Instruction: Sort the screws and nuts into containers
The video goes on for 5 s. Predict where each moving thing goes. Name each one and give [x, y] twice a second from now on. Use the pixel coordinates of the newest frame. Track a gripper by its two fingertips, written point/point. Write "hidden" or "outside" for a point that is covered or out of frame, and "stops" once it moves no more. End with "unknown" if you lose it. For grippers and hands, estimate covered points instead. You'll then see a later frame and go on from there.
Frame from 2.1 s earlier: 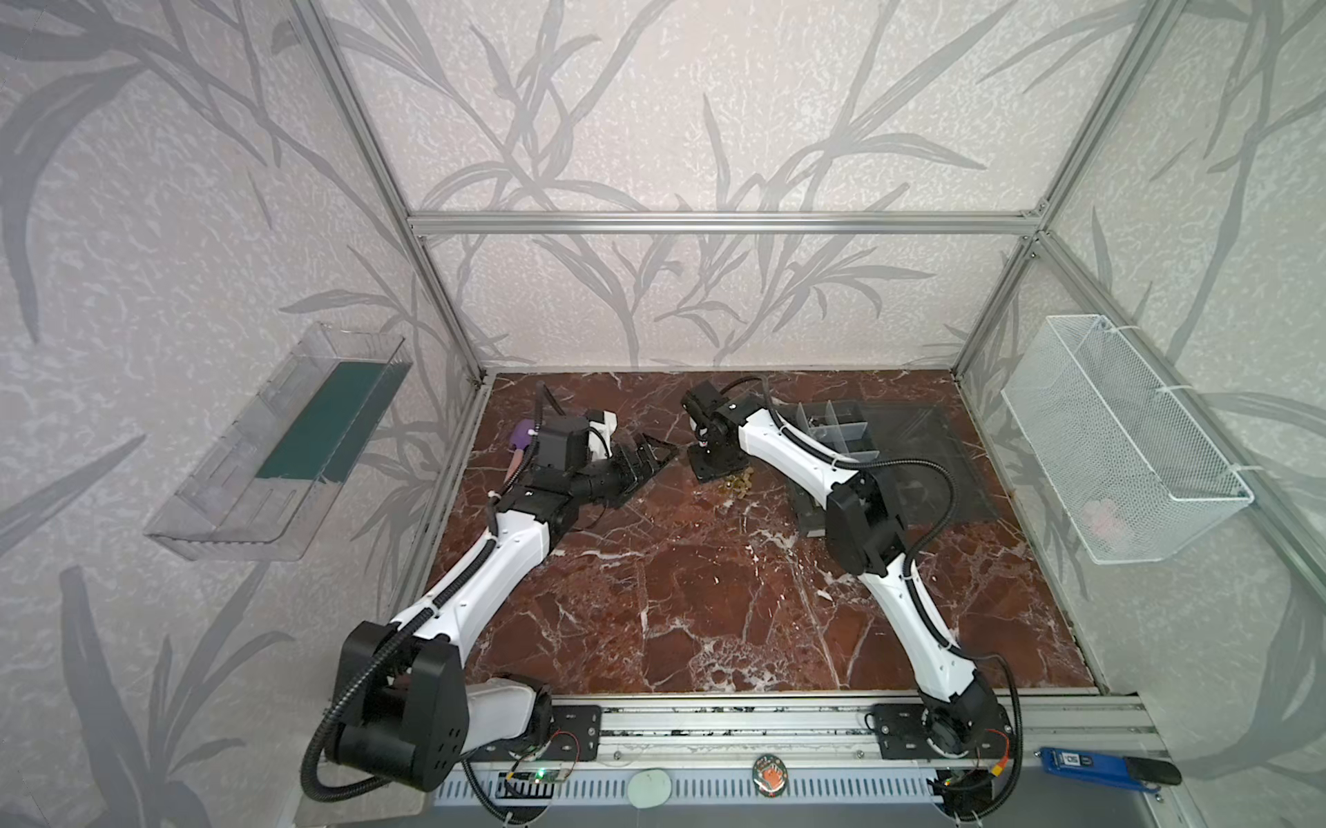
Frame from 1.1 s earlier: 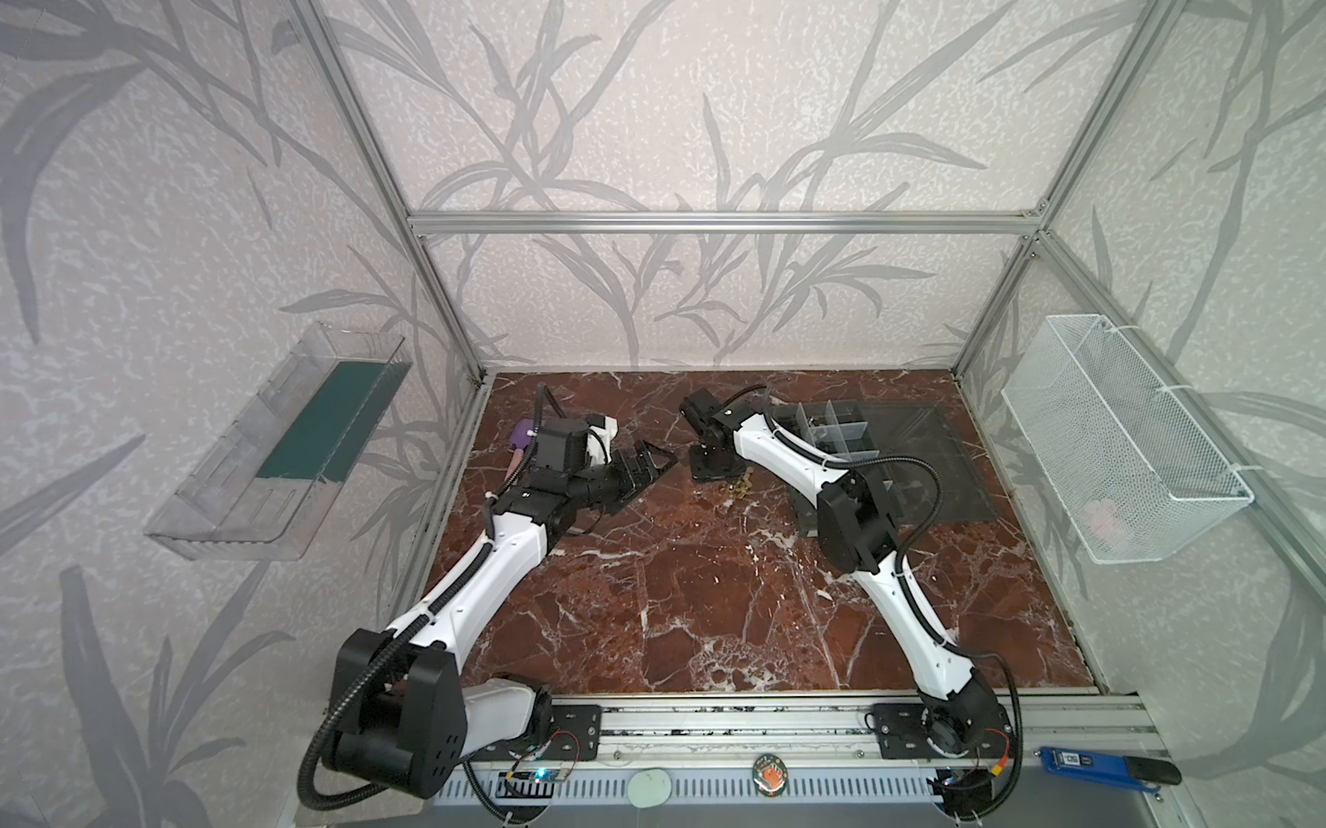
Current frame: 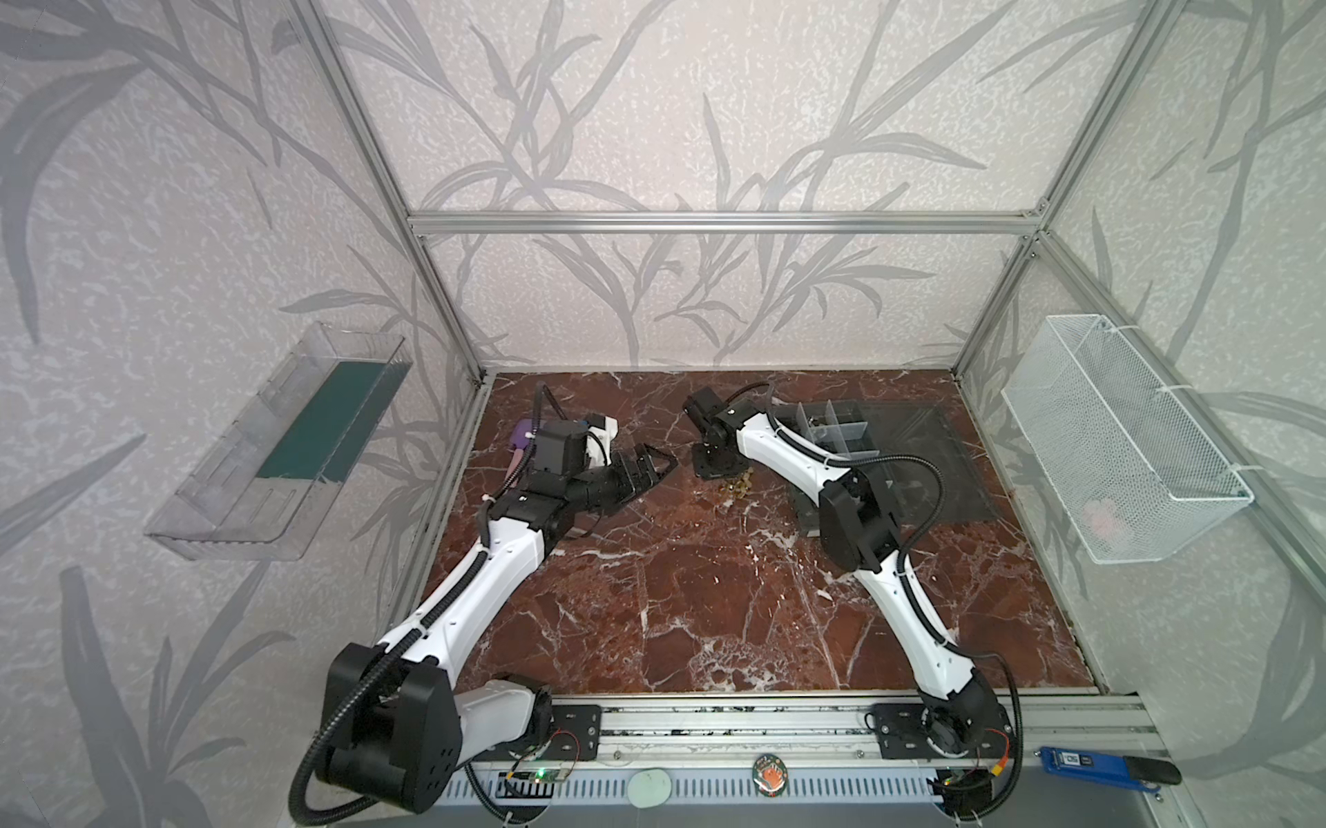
robot's left gripper: [645, 486]/[677, 463] [683, 482]/[720, 468] [713, 485]/[753, 475] [714, 485]/[753, 475] [708, 477]/[747, 465] [678, 484]/[715, 469] stops
robot's right gripper: [707, 473]/[715, 472] [760, 464]/[769, 464] [836, 501]/[846, 501] [842, 497]/[858, 498] [792, 456]/[816, 455] [716, 470]/[737, 467] [712, 475]/[733, 471] [723, 492]/[743, 487] [726, 495]/[744, 491] [720, 490]/[735, 487] [726, 491]/[732, 490]

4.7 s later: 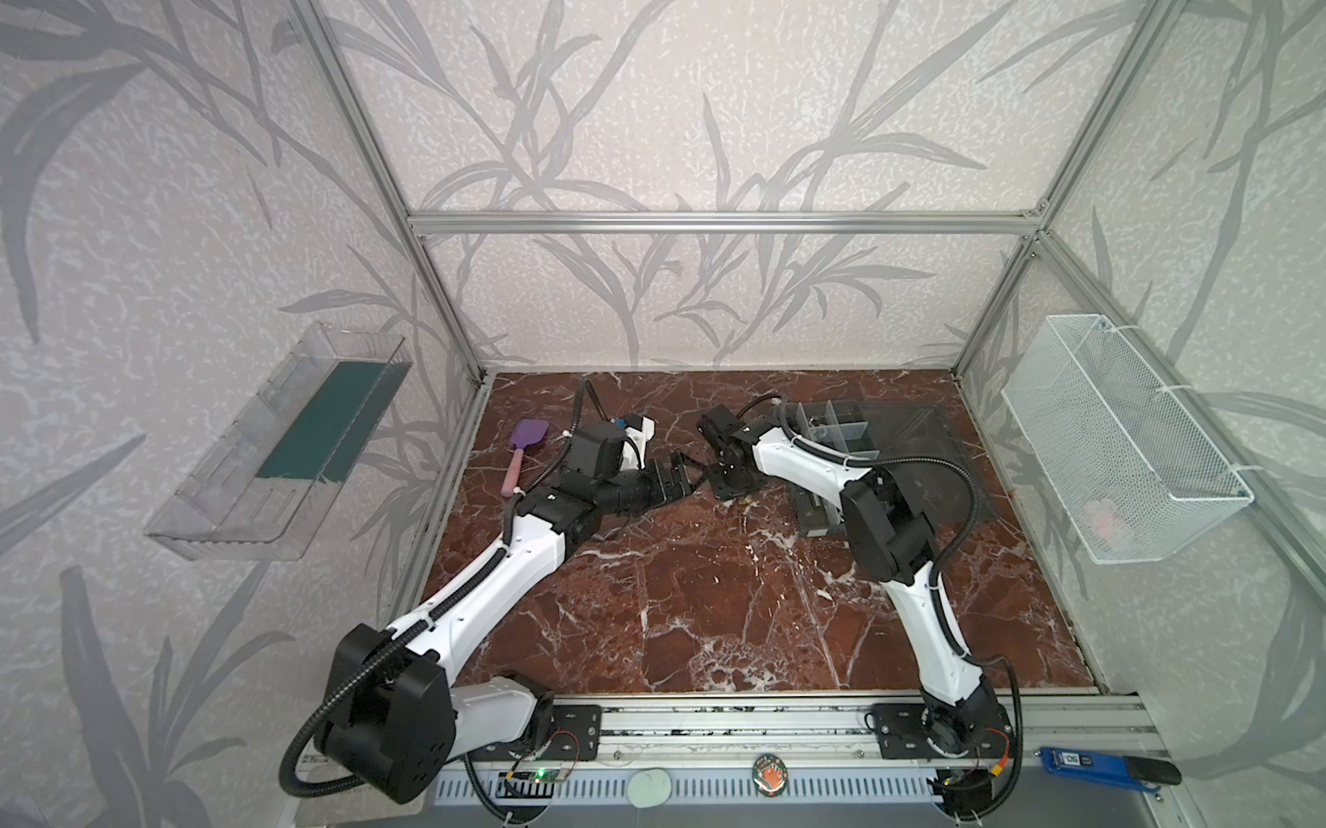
robot's left gripper: [673, 489]/[709, 473] [672, 492]/[709, 475] [671, 487]/[708, 472] [707, 486]/[746, 476] [741, 490]/[782, 484] [741, 490]/[782, 485] [710, 482]/[750, 472] [690, 487]/[727, 473] stops
robot's right gripper: [722, 492]/[735, 489] [727, 490]/[733, 489] [737, 476]/[743, 475] [828, 460]/[834, 461] [879, 499]/[886, 500] [870, 499]/[885, 502] [801, 452]/[823, 451] [738, 489]/[757, 487] [741, 496]/[753, 496] [745, 497]/[749, 496] [774, 468]/[778, 468]

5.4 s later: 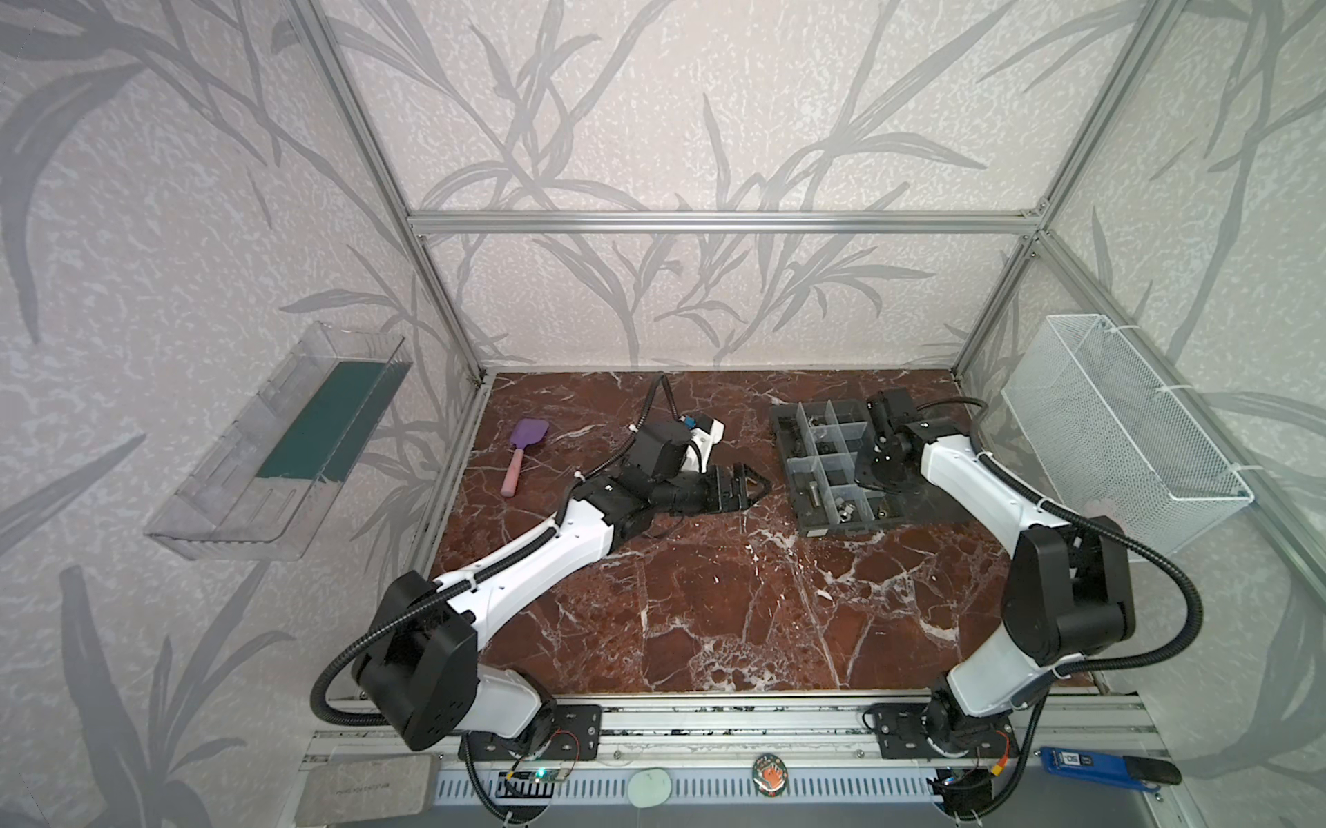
robot's left gripper: [729, 493]/[769, 486] [734, 493]/[774, 487] [701, 483]/[739, 473] [690, 485]/[727, 474] [692, 489]/[729, 476] [693, 488]/[730, 476] [693, 488]/[730, 476] [691, 489]/[729, 477] [715, 490]/[754, 483] [728, 494]/[768, 489] [718, 488]/[757, 480]
robot's right gripper: [867, 480]/[871, 481] [870, 488]/[890, 492] [755, 440]/[776, 438] [742, 466]/[756, 464] [742, 480]/[755, 478] [748, 481]/[757, 480] [749, 473]/[755, 472] [754, 474]/[754, 474] [808, 441]/[808, 441] [882, 484]/[882, 484] [842, 466]/[859, 467]

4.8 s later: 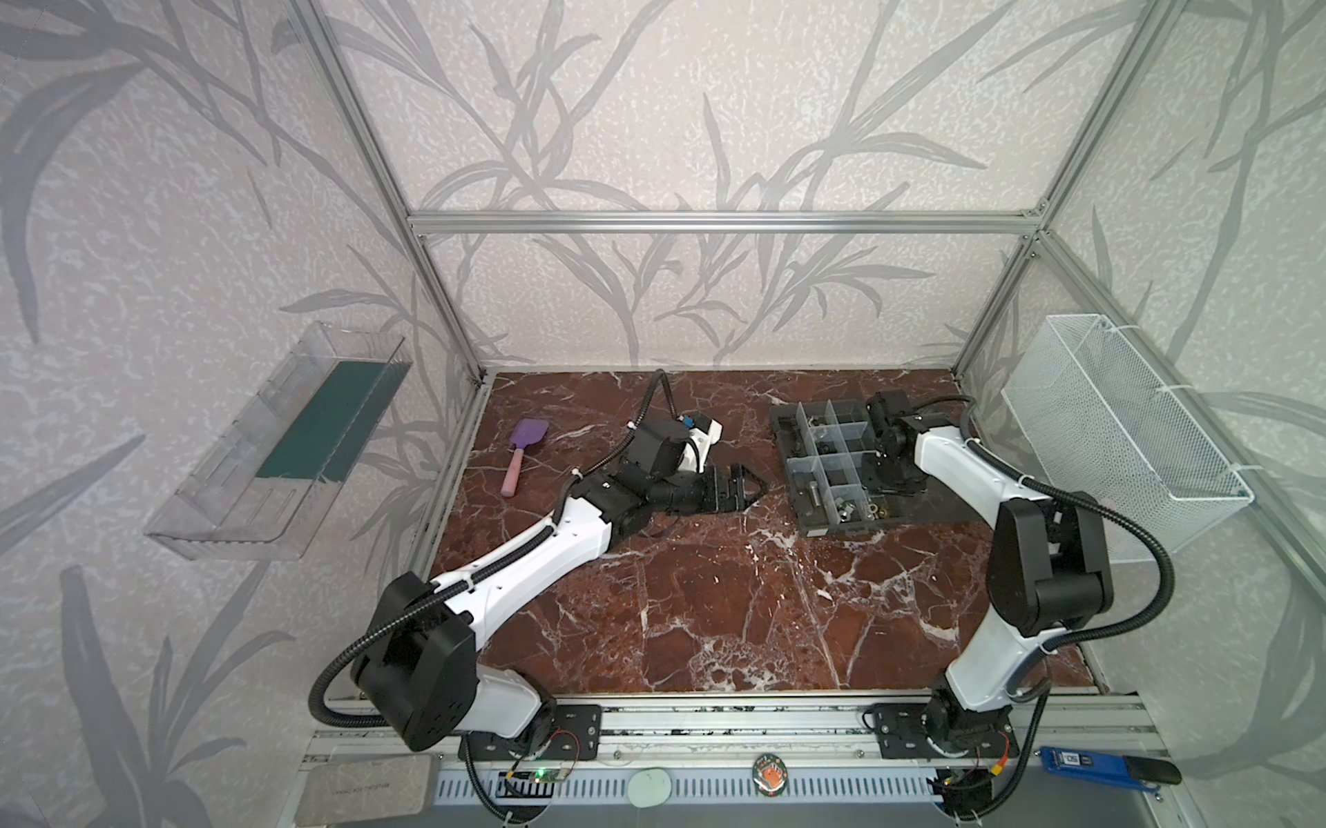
brass wing nut: hidden [736, 476] [736, 476] [736, 476] hidden hidden [881, 505] hidden hidden hidden hidden
robot's left gripper: [727, 495]/[767, 490] [691, 481]/[728, 469] [675, 484]/[711, 470] [676, 486]/[712, 472] [676, 487]/[713, 473] [723, 479]/[762, 471] [728, 481]/[769, 476] [666, 457]/[709, 452] [479, 491]/[535, 471] [497, 498]/[547, 481] [509, 490]/[560, 477]
robot's right gripper: [873, 488]/[889, 489] [747, 439]/[764, 436] [720, 463]/[732, 460] [722, 469]/[727, 467] [731, 468]/[731, 468] [846, 436]/[846, 436] [871, 479]/[871, 479] [870, 482]/[888, 484] [877, 487]/[930, 493] [860, 498]/[910, 497] [856, 479]/[905, 476]

